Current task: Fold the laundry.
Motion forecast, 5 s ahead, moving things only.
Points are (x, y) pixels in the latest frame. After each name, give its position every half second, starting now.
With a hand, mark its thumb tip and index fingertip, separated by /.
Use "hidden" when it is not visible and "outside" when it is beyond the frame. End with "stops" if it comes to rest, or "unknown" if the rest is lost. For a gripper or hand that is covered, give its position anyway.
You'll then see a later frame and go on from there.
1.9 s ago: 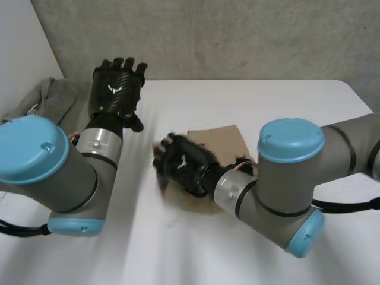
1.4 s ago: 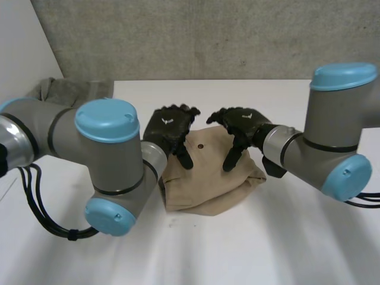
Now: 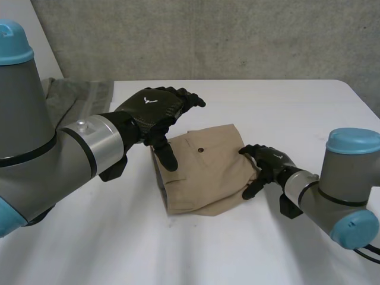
tan shorts: (204, 170) (206, 167) (219, 163) (246, 152) (313, 135) (351, 131) (353, 134) stops
left robot hand: (173, 169)/(204, 105) (172, 166)/(202, 103) (173, 168)/(203, 105) (173, 169)/(203, 107) (175, 171)/(203, 109) (175, 170)/(202, 108) (164, 147)/(187, 84) (130, 113)/(144, 53) (83, 103)/(89, 59) (55, 105)/(59, 70) (48, 119)/(56, 86)
right robot hand: (245, 197)/(240, 152) (233, 170)/(234, 152) (253, 172)/(250, 142) (284, 145)/(276, 123) outside outside outside (353, 104)/(335, 58) (292, 180)/(261, 133) (262, 217)/(225, 169) (265, 212)/(230, 164)

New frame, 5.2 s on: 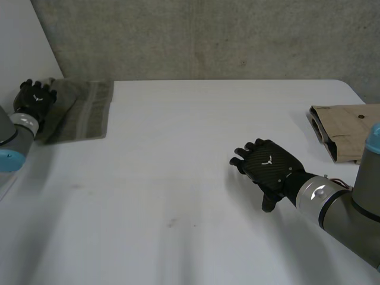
grey towel: (62, 111) (66, 110) (98, 123) (185, 194) (185, 194) (182, 190) (176, 184) (173, 181) (172, 177) (165, 164) (160, 153)
left robot hand: (45, 125)/(55, 93) (42, 121)/(47, 107) (107, 114)/(115, 92) (194, 179)/(214, 119) (148, 221)/(169, 163) (148, 246)/(168, 188) (154, 243)/(167, 183) (163, 241)/(170, 192) (165, 227)/(168, 196) (129, 167)/(133, 146) (107, 124)/(111, 110)
right robot hand: (267, 210)/(232, 162) (266, 211)/(232, 163) (272, 205)/(240, 157) (292, 186)/(268, 137) (271, 221)/(237, 173) (251, 218)/(218, 177) (230, 187)/(206, 155) (221, 177)/(201, 148) (224, 183)/(203, 152) (242, 203)/(226, 164) (238, 211)/(226, 173)

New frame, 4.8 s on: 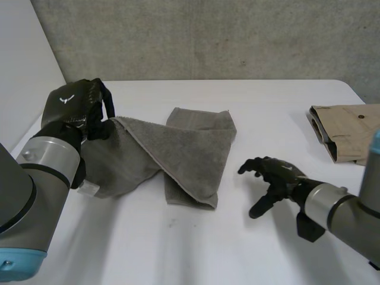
grey towel: (161, 156) (158, 149) (153, 138) (190, 136) (186, 89) (190, 107) (187, 122) (184, 138) (182, 144) stops
left robot hand: (108, 131)/(112, 117) (106, 114)/(111, 100) (97, 98)/(103, 85) (95, 107)/(100, 93) (107, 45)/(112, 28) (107, 102)/(113, 85) (99, 119)/(103, 104) (91, 137)/(94, 122) (87, 145)/(90, 131) (87, 145)/(90, 132) (84, 147)/(90, 132)
right robot hand: (252, 216)/(239, 172) (216, 205)/(207, 175) (222, 148)/(213, 129) (294, 104)/(279, 89) (282, 33)/(273, 17) (258, 102)/(242, 81) (263, 143)/(251, 115) (269, 185)/(261, 149) (254, 198)/(246, 161) (236, 189)/(228, 155) (266, 158)/(255, 139)

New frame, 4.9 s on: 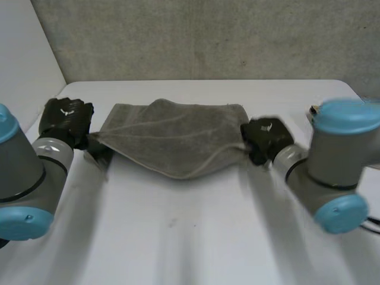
grey towel: (177, 138) (193, 164) (191, 157) (189, 150) (188, 143) (188, 146) (188, 152) (190, 167) (194, 171) (199, 159) (199, 163)
left robot hand: (86, 145)/(90, 131) (76, 155)/(90, 137) (83, 161)/(96, 135) (90, 166)/(102, 134) (97, 172)/(109, 132) (98, 179)/(106, 143) (95, 187)/(102, 156) (81, 200)/(91, 177) (85, 182)/(96, 165) (112, 129)/(119, 109) (109, 132)/(119, 85)
right robot hand: (254, 161)/(245, 143) (318, 144)/(294, 123) (307, 157)/(285, 136) (296, 170)/(276, 148) (286, 183)/(268, 161) (283, 183)/(268, 163) (286, 188)/(272, 169) (311, 214)/(289, 194) (316, 201)/(295, 183) (298, 141)/(287, 119) (318, 138)/(307, 89)

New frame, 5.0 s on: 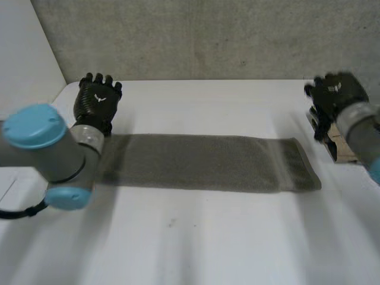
grey towel: (199, 163) (196, 163) (219, 169) (222, 173) (201, 173) (207, 173) (202, 175) (195, 178) stops
left robot hand: (109, 132)/(119, 85) (120, 164)/(130, 110) (113, 158)/(121, 102) (113, 153)/(121, 96) (129, 155)/(141, 97) (151, 160)/(168, 101) (133, 146)/(143, 85) (162, 179)/(174, 125) (167, 188)/(180, 135) (167, 174)/(190, 114) (170, 169)/(199, 105)
right robot hand: (318, 138)/(307, 89) (302, 185)/(294, 168) (295, 145)/(281, 124) (260, 139)/(239, 108) (214, 180)/(191, 142) (268, 187)/(254, 165) (205, 191)/(184, 170) (204, 190)/(189, 146) (222, 187)/(205, 138) (226, 203)/(209, 150) (215, 215)/(200, 164)

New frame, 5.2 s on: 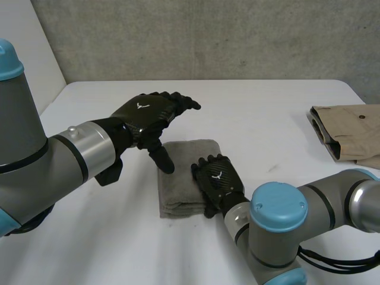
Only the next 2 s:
grey towel: (194, 179) (199, 171) (244, 145) (317, 95) (358, 95)
left robot hand: (170, 172)/(199, 107) (171, 172)/(199, 108) (170, 171)/(197, 108) (171, 175)/(198, 113) (173, 182)/(199, 122)
right robot hand: (208, 216)/(194, 169) (215, 195)/(199, 163) (262, 160)/(245, 136) (330, 97)/(317, 74) (379, 93)/(369, 69)

